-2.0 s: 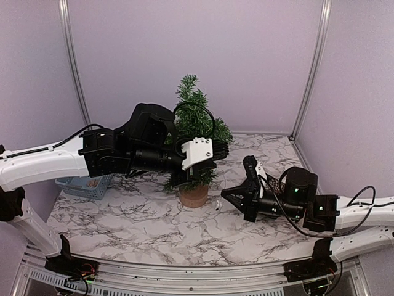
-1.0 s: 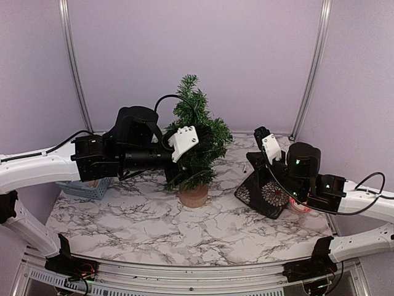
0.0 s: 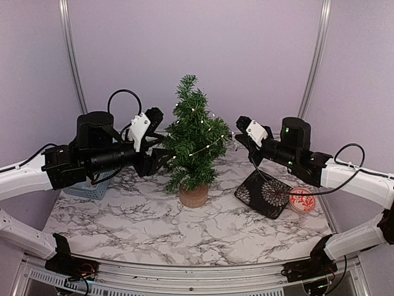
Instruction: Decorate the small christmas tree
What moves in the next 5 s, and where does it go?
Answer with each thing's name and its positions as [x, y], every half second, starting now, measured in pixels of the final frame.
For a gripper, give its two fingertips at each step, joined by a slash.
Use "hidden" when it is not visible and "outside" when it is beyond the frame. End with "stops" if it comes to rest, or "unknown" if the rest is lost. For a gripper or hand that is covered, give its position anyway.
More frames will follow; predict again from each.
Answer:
string of fairy lights: [201, 134] [200, 135] [200, 136] [198, 134] [193, 131] [191, 131] stops
robot's left gripper: [164, 139]/[175, 153] [153, 166]/[164, 170] [165, 181]/[174, 183] [165, 178]/[165, 178] [159, 171]/[159, 171] [159, 168]/[159, 168] [159, 167]/[159, 167] [159, 168]/[159, 168] [147, 159]/[163, 163] [120, 143]/[139, 143] [87, 128]/[107, 117]
robot's right gripper: [236, 137]/[236, 137] [234, 137]/[234, 137] [234, 136]/[234, 136] [234, 135]/[234, 135] [231, 137]/[231, 136] [222, 148]/[222, 148] [214, 153]/[214, 153] [219, 156]/[222, 147] [228, 159]/[236, 141] [246, 155]/[264, 134] [258, 146]/[278, 134]

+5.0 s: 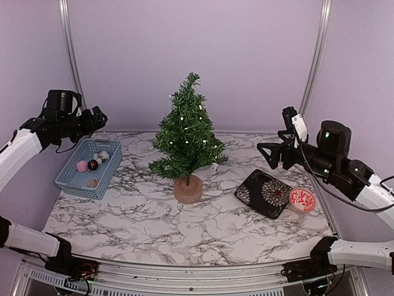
dark red bauble: [93, 165] [93, 165] [93, 165] [93, 165] [93, 165] [93, 161] [94, 143] [99, 159] [103, 172] [103, 171] [102, 168]
pink pom-pom ornament: [82, 166] [82, 166] [82, 166] [82, 166] [82, 166] [83, 164] [89, 151] [87, 162] [86, 171] stops
robot's left gripper: [86, 130]/[106, 118] [76, 156]/[93, 145] [83, 169]/[94, 163] [88, 159]/[98, 155] [86, 164]/[95, 160] [88, 166]/[97, 162] [88, 143]/[98, 137] [92, 163]/[103, 158] [95, 168]/[105, 164] [97, 172]/[108, 168] [98, 177]/[108, 174]
robot's right gripper: [258, 145]/[278, 134] [253, 144]/[272, 141] [245, 141]/[262, 140] [244, 142]/[261, 141] [243, 141]/[259, 140] [241, 142]/[258, 140] stops

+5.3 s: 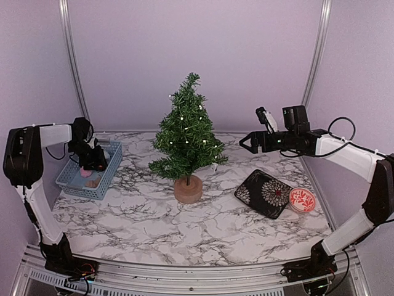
dark red bauble: [101, 166] [106, 148] [112, 132] [128, 137] [142, 138] [149, 134] [152, 136] [155, 137] stops
robot's left gripper: [97, 169]/[106, 165] [95, 139]/[103, 134] [111, 136]/[118, 130] [129, 141]/[135, 135] [144, 142]/[150, 135] [150, 137]/[155, 130] [155, 140]/[158, 133] [158, 142]/[160, 136] stops
robot's right gripper: [240, 143]/[256, 141] [243, 131]/[257, 129] [242, 123]/[251, 117] [218, 141]/[225, 133] [168, 168]/[175, 160] [156, 166]/[162, 160] [155, 158]/[160, 153] [153, 161]/[157, 155] [156, 157]/[156, 157] [157, 158]/[157, 157] [156, 161]/[158, 156]

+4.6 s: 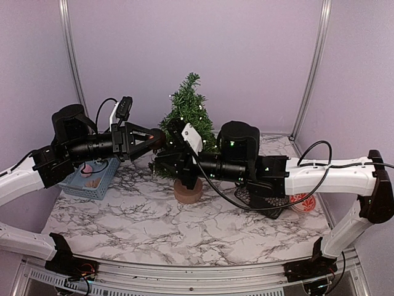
dark red bauble: [156, 138] [156, 138] [158, 138] [157, 142] [156, 151] [158, 156] [161, 162] [161, 161] [161, 160] stops
robot's left gripper: [159, 142]/[160, 137] [159, 142]/[160, 136] [161, 143]/[162, 137] [158, 145]/[160, 140] [155, 154]/[160, 149] [156, 161]/[161, 157] [159, 164]/[165, 160] [162, 165]/[168, 161] [161, 163]/[167, 160] [158, 159]/[165, 156] [161, 158]/[168, 155]
robot's right gripper: [156, 160]/[158, 156] [156, 160]/[159, 155] [156, 159]/[158, 155] [158, 160]/[158, 160] [168, 166]/[169, 166] [171, 172]/[171, 172] [175, 174]/[175, 174] [178, 177]/[178, 177] [177, 174]/[177, 174] [175, 170]/[175, 170] [178, 170]/[178, 170]

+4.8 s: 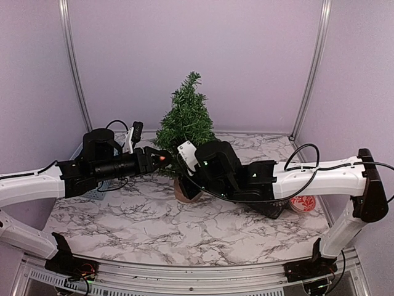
dark red bauble: [164, 158] [163, 156] [163, 154] [162, 154] [160, 151] [158, 148] [159, 155] [161, 159] [163, 161] [163, 160] [160, 156]
robot's left gripper: [162, 160]/[169, 157] [161, 155]/[167, 153] [160, 155]/[168, 152] [160, 155]/[168, 152] [159, 154]/[167, 151] [158, 149]/[164, 146] [160, 155]/[165, 153] [164, 162]/[168, 161] [164, 162]/[169, 160] [163, 161]/[169, 159] [159, 153]/[164, 155]
robot's right gripper: [178, 172]/[178, 171] [178, 167]/[178, 167] [177, 166]/[177, 166] [178, 166]/[179, 166] [177, 167]/[180, 164] [178, 170]/[185, 165] [176, 171]/[182, 165] [169, 176]/[176, 169] [168, 176]/[169, 175] [175, 170]/[176, 169] [182, 165]/[189, 161]

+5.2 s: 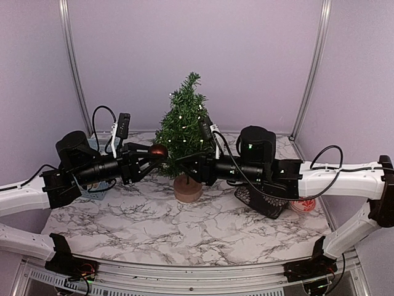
dark red bauble: [158, 154] [160, 156] [159, 156] [160, 158] [165, 163] [165, 161] [158, 158] [159, 161] stops
robot's left gripper: [160, 151]/[164, 158] [162, 153]/[166, 160] [160, 150]/[165, 157] [162, 158]/[168, 162] [166, 162]/[173, 165] [165, 159]/[172, 162] [156, 156]/[164, 159] [158, 160]/[166, 162] stops
robot's right gripper: [176, 163]/[181, 160] [163, 169]/[166, 167] [164, 169]/[165, 169] [173, 175]/[173, 175] [179, 177]/[179, 177] [177, 173]/[178, 173] [167, 175]/[167, 174] [170, 180]/[170, 180] [168, 179]/[168, 179] [168, 177]/[168, 177] [170, 175]/[170, 175]

